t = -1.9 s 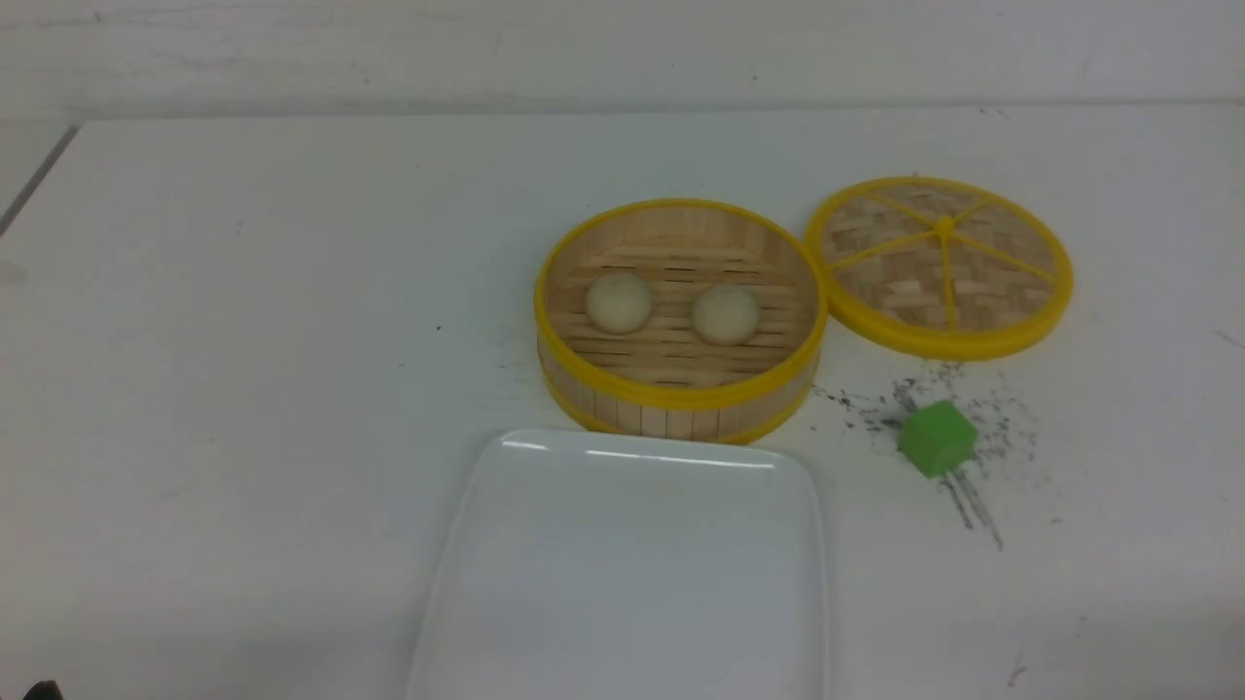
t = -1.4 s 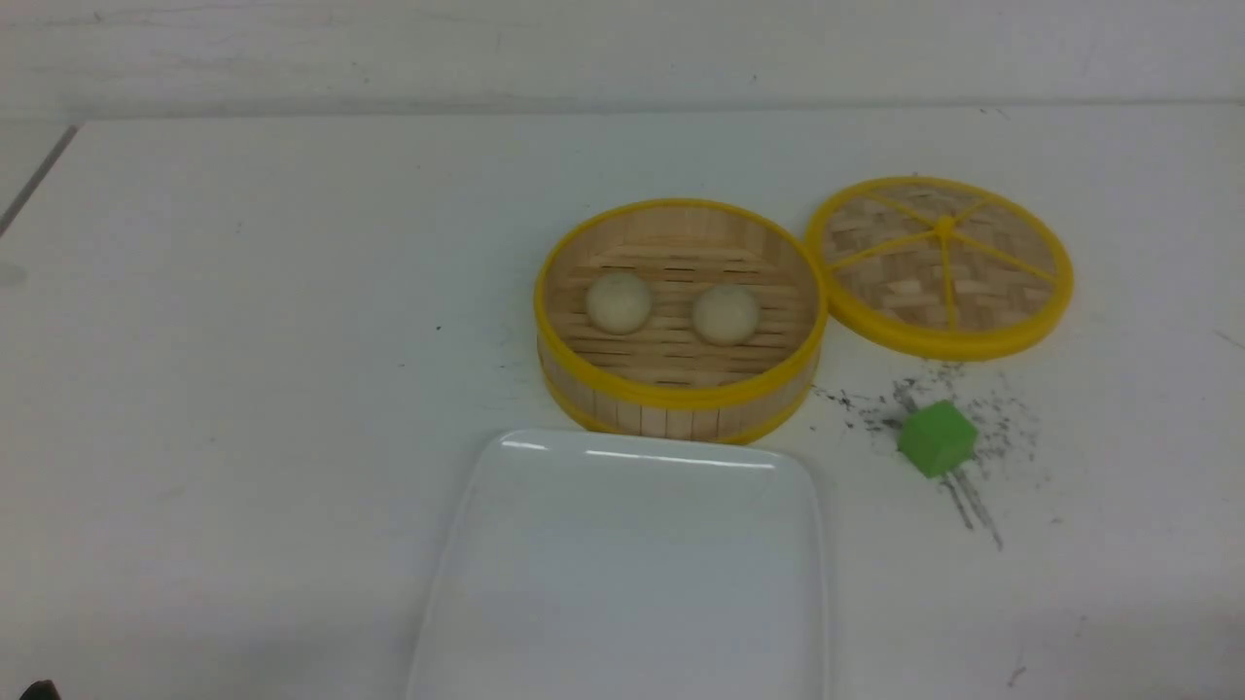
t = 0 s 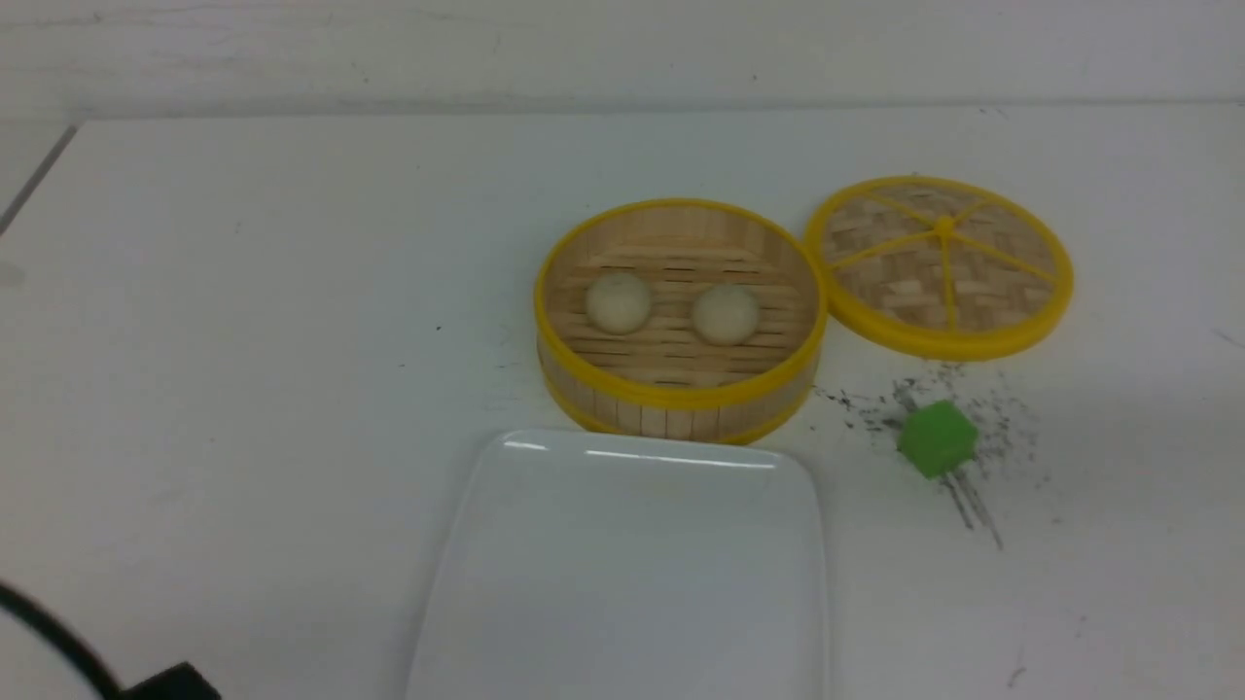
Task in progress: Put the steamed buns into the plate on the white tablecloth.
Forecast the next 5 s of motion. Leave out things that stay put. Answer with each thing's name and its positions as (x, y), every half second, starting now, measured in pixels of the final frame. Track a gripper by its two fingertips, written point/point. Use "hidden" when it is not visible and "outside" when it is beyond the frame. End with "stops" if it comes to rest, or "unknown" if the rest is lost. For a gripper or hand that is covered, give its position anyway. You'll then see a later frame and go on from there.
steamed bun: (726, 313) (726, 313) (726, 313) (757, 284) (787, 255) (754, 373) (705, 528) (666, 651) stops
robot's left gripper: (182, 695)/(190, 683) outside outside outside outside outside outside/(165, 692) (170, 685)/(199, 671) (276, 455)/(276, 455) (490, 318)/(504, 315) (596, 276)/(653, 270)
robot's right gripper: outside (1031, 526)/(1033, 526) (788, 349)/(805, 342) (692, 309)/(743, 284) (743, 260)/(748, 258) (712, 515)/(720, 510) (647, 617)/(713, 561) (980, 420)/(998, 402) outside (1200, 676)/(1201, 674) (1196, 670)/(1199, 667)

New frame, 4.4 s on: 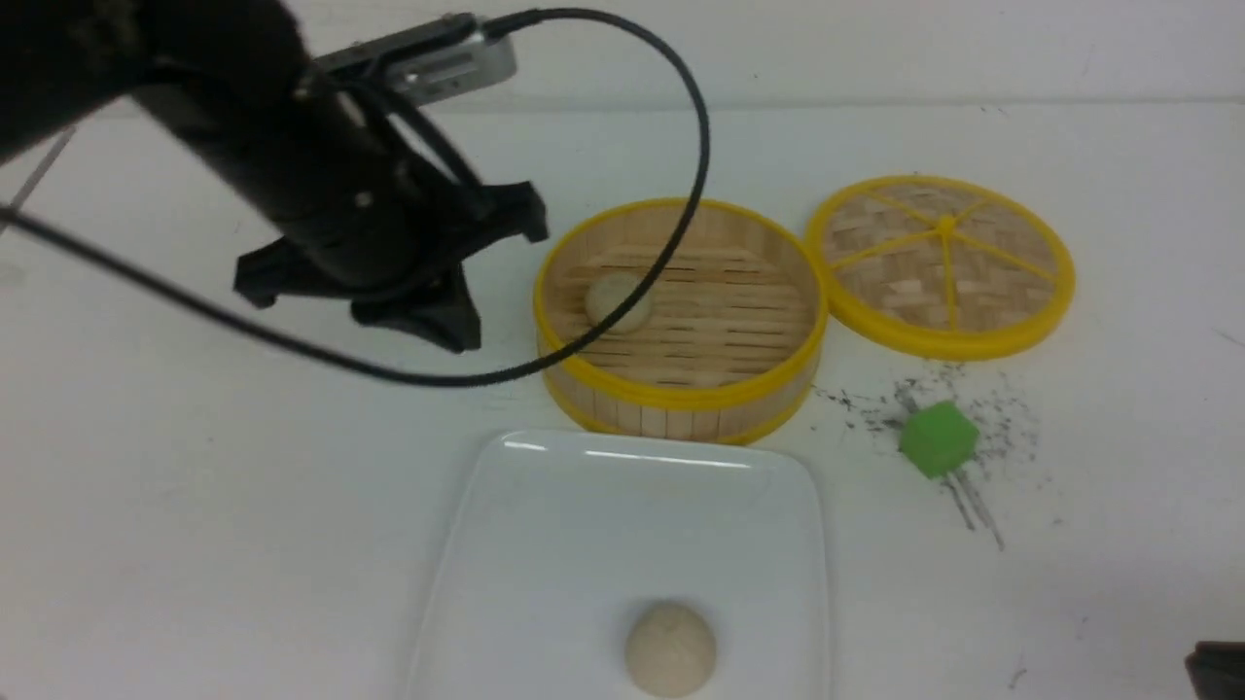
steamed bun: (619, 301) (619, 301) (631, 270) (620, 304) (545, 504) (589, 587) (582, 577) stops
robot's left gripper: (465, 336)/(470, 334) (585, 273)/(644, 266) (613, 306)/(636, 306) (642, 47)/(645, 47) (534, 490)/(542, 491) (545, 528)/(601, 532) (522, 460)/(566, 466) (535, 471)/(535, 471) (534, 470)/(535, 470) (529, 472)/(533, 473) (498, 404)/(502, 405)
robot's right gripper: (1205, 674)/(1206, 672) (1196, 670)/(1199, 667) (1197, 667)/(1201, 661) (1201, 666)/(1207, 658) (1201, 670)/(1210, 658) outside outside outside outside outside outside

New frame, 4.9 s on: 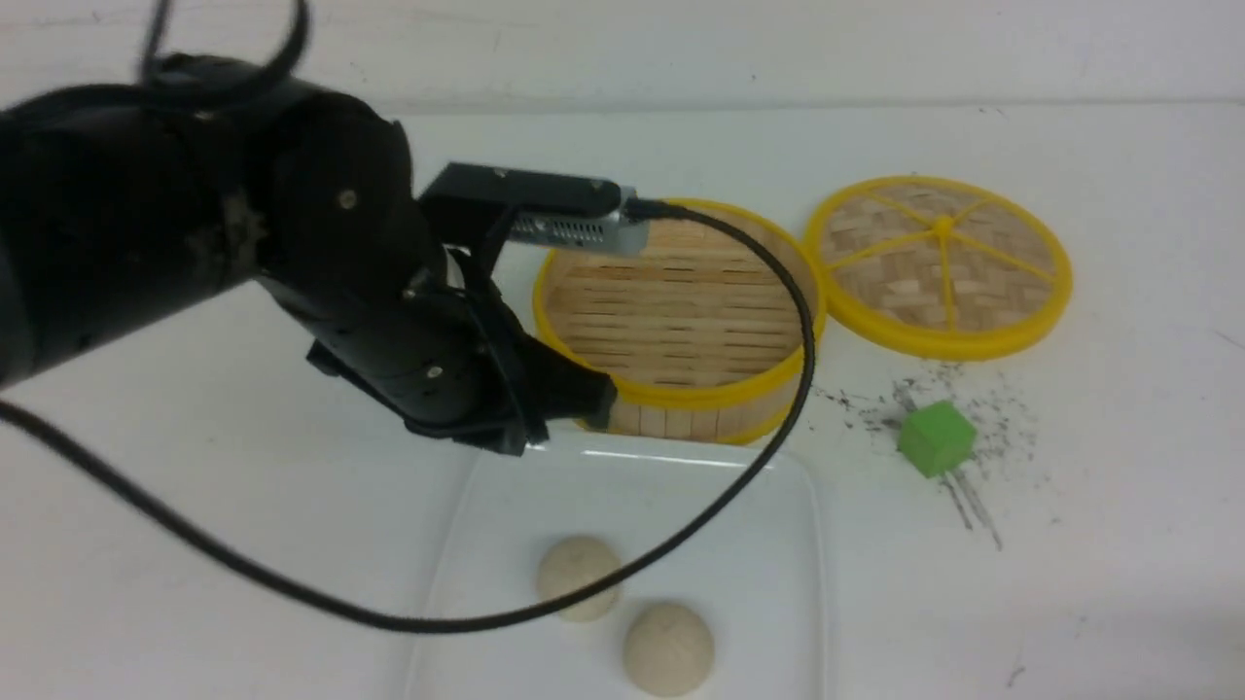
robot's left gripper: (518, 436)/(521, 437) (287, 336)/(291, 338) (218, 570)/(223, 571) (274, 526)/(279, 527) (272, 554)/(280, 556) (247, 545)/(257, 548) (154, 547)/(168, 548) (27, 652)/(45, 650) outside outside outside

